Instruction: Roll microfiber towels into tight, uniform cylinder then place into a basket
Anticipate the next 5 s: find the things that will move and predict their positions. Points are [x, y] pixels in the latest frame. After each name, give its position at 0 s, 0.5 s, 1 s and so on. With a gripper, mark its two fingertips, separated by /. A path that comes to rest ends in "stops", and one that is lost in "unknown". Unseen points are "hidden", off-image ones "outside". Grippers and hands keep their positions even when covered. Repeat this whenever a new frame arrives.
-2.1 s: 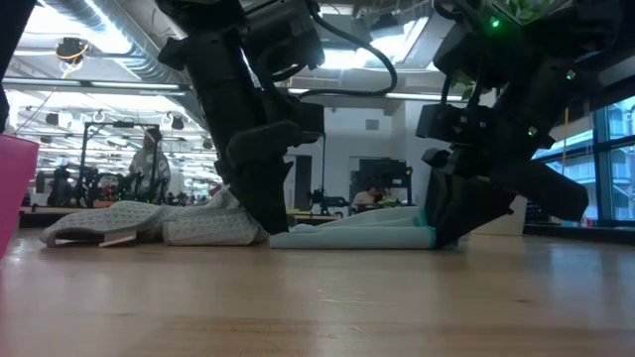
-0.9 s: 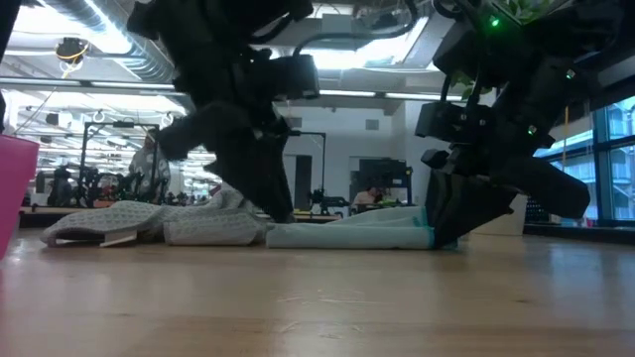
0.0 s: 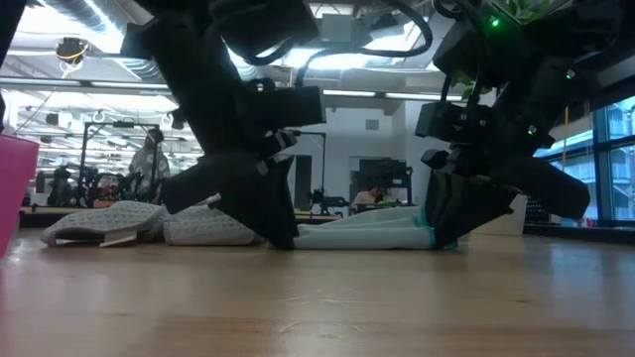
light blue towel with teal trim: [362, 232] [365, 231] [393, 231] [389, 231] [397, 233] [403, 229] [408, 230] [408, 230] [414, 230] [411, 232] [399, 229]
robot's left gripper: [294, 243]/[290, 253] [289, 257]/[289, 257] [284, 268]/[284, 268] [284, 274]/[284, 274] [303, 236]/[303, 236] [333, 201]/[333, 201] [335, 203]/[335, 203] [342, 201]/[342, 201] [361, 204]/[361, 204] [341, 215]/[341, 215] [327, 205]/[327, 205]
robot's right gripper: [438, 246]/[437, 246] [438, 246]/[437, 246] [465, 222]/[463, 221] [457, 216]/[456, 216] [489, 228]/[488, 229] [491, 229]/[490, 230] [495, 242]/[493, 242] [495, 250]/[493, 250] stops

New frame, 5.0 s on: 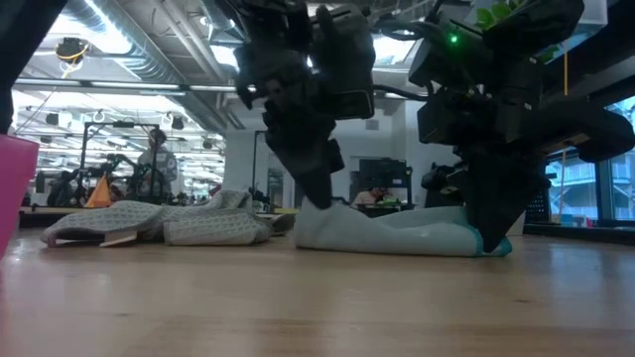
light blue towel with teal trim: [399, 229] [404, 230] [408, 232] [413, 233] [415, 233] stops
robot's left gripper: [327, 205]/[327, 205] [345, 206]/[345, 206] [343, 224]/[343, 224] [343, 246]/[343, 246] [341, 248]/[341, 248] stops
robot's right gripper: [493, 251]/[491, 251] [491, 251]/[490, 251] [491, 250]/[490, 250] [493, 248]/[486, 250] [488, 224]/[473, 228] [513, 209]/[498, 212] [530, 151]/[512, 155] [535, 202]/[511, 203] [525, 191]/[488, 190] [485, 253]/[450, 230] [477, 256]/[455, 239]

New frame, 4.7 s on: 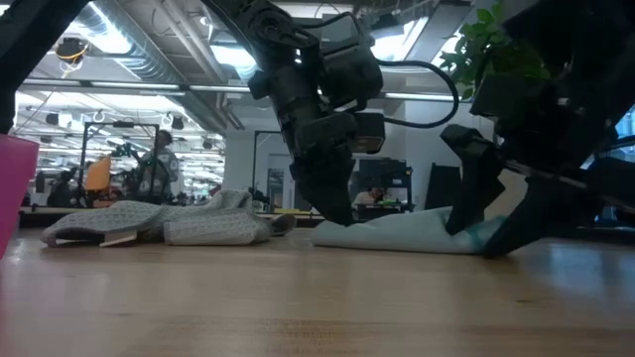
light blue towel with teal trim: [419, 233] [418, 233] [425, 231] [432, 230] [435, 228] [436, 225] [426, 227] [416, 230] [408, 231] [403, 231] [397, 230]
robot's left gripper: [341, 252]/[341, 252] [341, 252]/[341, 252] [344, 252]/[344, 252] [348, 253]/[348, 253] [346, 255]/[346, 255] [350, 253]/[350, 253] [353, 253]/[353, 253] [349, 255]/[349, 255] [347, 256]/[347, 256] [329, 234]/[329, 234] [320, 221]/[320, 221]
robot's right gripper: [482, 258]/[449, 234] [472, 253]/[461, 243] [487, 245]/[484, 244] [493, 223]/[491, 224] [466, 201]/[465, 202] [498, 206]/[496, 207] [498, 207]/[497, 208] [458, 219]/[458, 220] [452, 236]/[452, 236] [451, 237]/[451, 238] [445, 237]/[445, 237]

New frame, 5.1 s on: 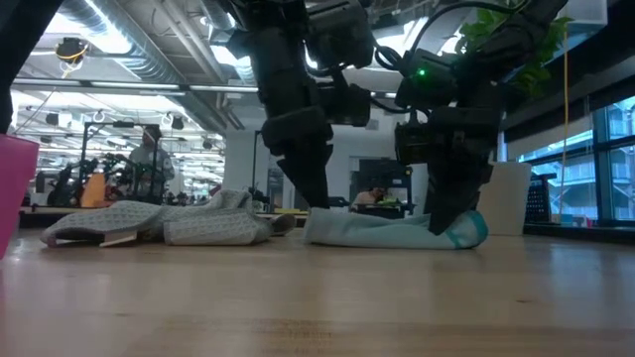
robot's left gripper: [321, 217]/[321, 217] [317, 220]/[317, 222] [326, 178]/[323, 180] [335, 208]/[333, 213] [337, 227]/[336, 232] [337, 232]/[336, 239] [323, 260]/[322, 263] stops
robot's right gripper: [445, 237]/[445, 238] [447, 237]/[447, 237] [446, 236]/[446, 237] [446, 236]/[446, 237] [445, 236]/[445, 236] [444, 235]/[444, 236] [442, 234]/[442, 235] [430, 226]/[427, 233] [451, 178]/[440, 184] [479, 188]/[456, 186] [470, 210]/[448, 204]

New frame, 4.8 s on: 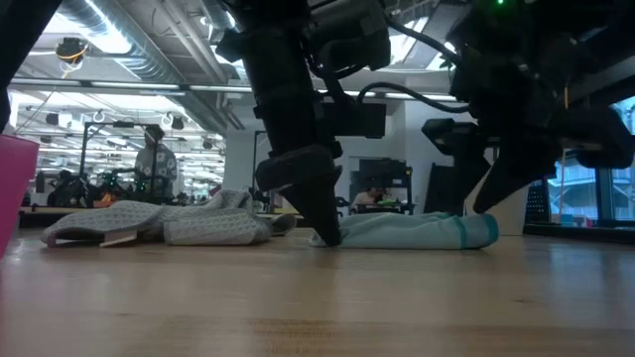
light blue towel with teal trim: [405, 231] [402, 231] [399, 230] [398, 226] [401, 217] [390, 220] [376, 225] [375, 217] [367, 219] [353, 226] [344, 228]
robot's left gripper: [323, 261]/[323, 261] [324, 262]/[324, 262] [324, 262]/[324, 262] [323, 251]/[323, 251] [303, 244]/[303, 244] [305, 243]/[305, 243] [306, 235]/[306, 235] [299, 225]/[299, 225] [297, 227]/[297, 227] [295, 227]/[295, 227] [292, 230]/[291, 230]
robot's right gripper: [476, 205]/[453, 200] [473, 245]/[452, 236] [458, 246]/[453, 243] [464, 239]/[463, 239] [448, 177]/[448, 177] [417, 176]/[417, 176] [408, 200]/[408, 200] [402, 168]/[402, 168] [384, 183]/[384, 183] [374, 201]/[374, 201] [370, 230]/[370, 230]

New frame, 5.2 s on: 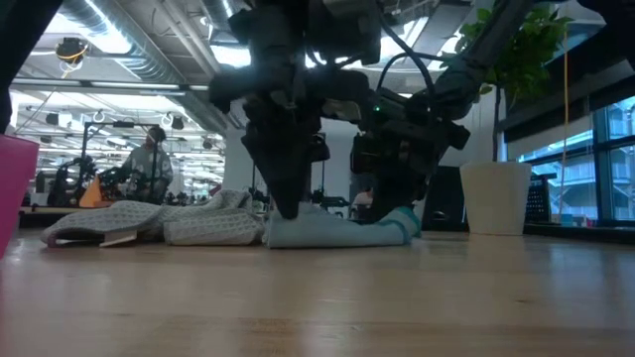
light blue towel with teal trim: [341, 228] [337, 221] [338, 223] [342, 224] [345, 224] [345, 223] [350, 224] [356, 224] stops
robot's left gripper: [286, 217]/[286, 217] [293, 196]/[293, 196] [286, 215]/[286, 215] [286, 232]/[286, 232] [286, 232]/[286, 232] [286, 233]/[286, 233] [289, 234]/[289, 234] [294, 234]/[294, 234] stops
robot's right gripper: [371, 233]/[371, 233] [372, 237]/[372, 237] [373, 238]/[373, 238] [371, 228]/[371, 232] [377, 205]/[377, 212] [417, 153]/[416, 157] [456, 98]/[448, 102] [462, 84]/[451, 88] stops

